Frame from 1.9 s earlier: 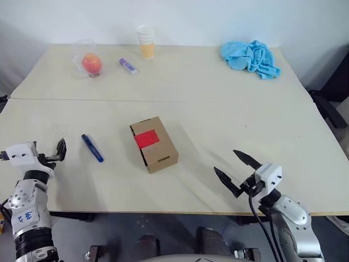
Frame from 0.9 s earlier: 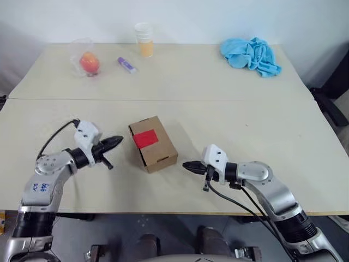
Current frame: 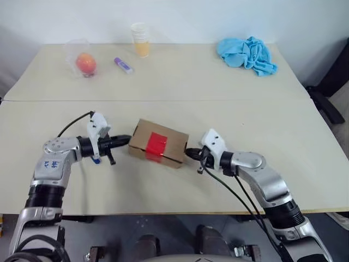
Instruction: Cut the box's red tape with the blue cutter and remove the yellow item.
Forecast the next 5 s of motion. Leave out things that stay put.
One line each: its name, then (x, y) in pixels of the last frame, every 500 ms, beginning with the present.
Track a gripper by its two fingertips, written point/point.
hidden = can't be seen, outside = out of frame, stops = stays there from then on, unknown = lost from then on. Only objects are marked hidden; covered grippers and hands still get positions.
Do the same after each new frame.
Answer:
cardboard box with red tape: (159, 144) (169, 148) (176, 150) (180, 150) (182, 151) (182, 151) (185, 151) stops
blue cutter: (89, 150) (90, 150) (90, 149) (89, 149) (89, 150) (89, 150) (93, 148) (92, 148) hidden hidden (101, 143)
left gripper: (132, 136)/(132, 139) (135, 131)/(136, 133) (144, 123)/(144, 124) (158, 147)/(158, 148) (146, 162)/(150, 164) (42, 166)/(64, 174) (42, 161)/(71, 161) (60, 152)/(89, 149) (75, 149)/(99, 147) (92, 147)/(104, 147) (99, 148)/(105, 147)
right gripper: (185, 151)/(185, 152) (206, 146)/(206, 148) (206, 155)/(206, 157) (199, 144)/(199, 146) (199, 136)/(198, 142) (223, 126)/(216, 154) (224, 133)/(220, 165) (224, 135)/(221, 168) (223, 132)/(219, 165) stops

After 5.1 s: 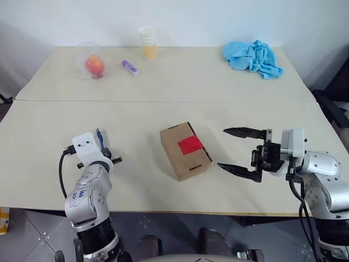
blue cutter: (101, 143) (101, 145) (99, 143) (97, 141) (112, 140) (120, 142) (126, 141) (126, 141) (126, 141) (125, 140) (137, 181)
left gripper: (99, 148)/(106, 147) (88, 149)/(110, 146) (92, 150)/(106, 148) (96, 151)/(102, 150) (100, 147)/(114, 147) (88, 145)/(120, 145) (97, 150)/(127, 150) (110, 147)/(135, 146) (117, 146)/(132, 145) (124, 146)/(128, 146) (127, 183)/(128, 188)
right gripper: (223, 130)/(217, 163) (224, 132)/(218, 164) (224, 130)/(217, 162) (224, 128)/(217, 160) (223, 127)/(216, 158) (221, 124)/(213, 156) (220, 118)/(213, 149) (220, 123)/(214, 154) (220, 124)/(214, 156) (220, 124)/(214, 156) (218, 155)/(220, 192)

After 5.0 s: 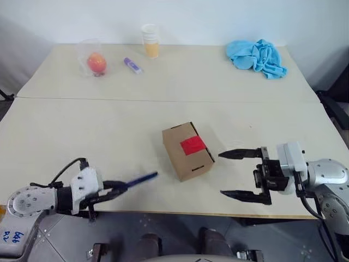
blue cutter: (137, 181) (176, 192) (182, 191) (184, 190) (185, 189) (179, 186) (189, 184) (191, 183) (192, 183) (201, 179) (211, 151)
left gripper: (127, 183)/(128, 188) (167, 188)/(167, 193) (174, 188)/(174, 193) (177, 187)/(177, 192) (178, 187)/(178, 192) (170, 183)/(170, 188) (179, 181)/(179, 186) (182, 177)/(182, 186) (183, 172)/(183, 185) (174, 166)/(172, 182) (179, 153)/(178, 163)
right gripper: (218, 155)/(220, 192) (211, 186)/(210, 198) (200, 189)/(200, 191) (191, 188)/(191, 190) (181, 188)/(181, 190) (220, 179)/(214, 195) (204, 181)/(195, 190) (201, 182)/(197, 188) (201, 183)/(198, 187) (210, 178)/(208, 181) (221, 150)/(220, 152)

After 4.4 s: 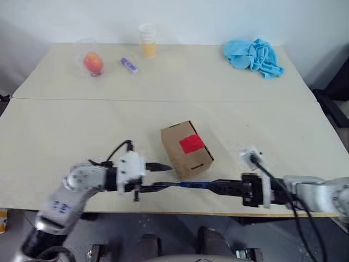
blue cutter: (198, 185) (209, 157) (220, 129) (223, 117) (220, 118) (217, 123) (213, 124) (209, 124) (208, 126) (209, 127) (209, 129)
left gripper: (173, 168)/(171, 186) (178, 155)/(177, 166) (183, 143)/(183, 147) (186, 137)/(186, 139) (187, 138)/(187, 140) (188, 139)/(188, 141) stops
right gripper: (207, 184)/(206, 187) (219, 155)/(218, 158) (230, 127)/(229, 129) (232, 114)/(232, 116) (229, 114)/(228, 117) (226, 119)/(225, 122) (221, 120)/(221, 123) (216, 119)/(216, 122) (214, 123)/(214, 127) (216, 127)/(216, 131) (216, 132)/(216, 135)

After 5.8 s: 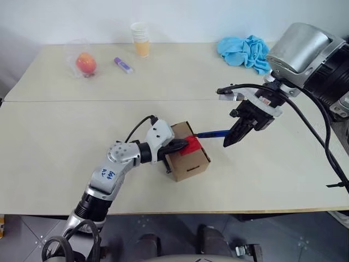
blue cutter: (213, 134) (217, 139) (216, 145) (213, 148) (213, 141) (214, 128) (207, 126) (192, 121) (181, 116) (179, 116) (184, 122)
left gripper: (189, 142)/(189, 144) (189, 142)/(189, 144) (189, 142)/(189, 145) (189, 142)/(189, 145) (188, 142)/(188, 145) (188, 142)/(188, 145) (186, 139)/(186, 141) (178, 122)/(180, 125) (175, 113)/(178, 116) (174, 114)/(179, 120) (160, 115)/(167, 128)
right gripper: (224, 144)/(224, 147) (228, 153)/(229, 156) (229, 160)/(230, 163) (226, 164)/(227, 167) (224, 157)/(224, 160) (224, 145)/(225, 148) (216, 143)/(216, 145) (198, 141)/(197, 143) (184, 139)/(184, 141) (181, 140)/(180, 143) (186, 145)/(186, 148)

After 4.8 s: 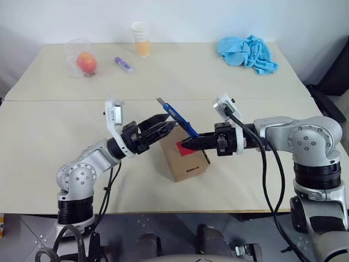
blue cutter: (179, 119) (191, 126) (195, 135) (188, 145) (186, 151) (184, 154) (189, 153) (184, 148) (183, 146) stops
left gripper: (169, 115)/(177, 122) (147, 115)/(153, 138) (157, 124)/(155, 157) (183, 129)/(176, 161) (183, 138)/(177, 161) (181, 147)/(179, 156) (181, 147)/(180, 153) (174, 144)/(174, 150) stops
right gripper: (181, 142)/(181, 145) (194, 149)/(194, 151) (201, 158)/(201, 160) (195, 166)/(195, 169) (192, 171)/(193, 174) (190, 173)/(190, 176) (188, 171)/(189, 174) (198, 154)/(197, 157) (193, 148)/(193, 151) (188, 146)/(188, 148) (187, 146)/(187, 148)

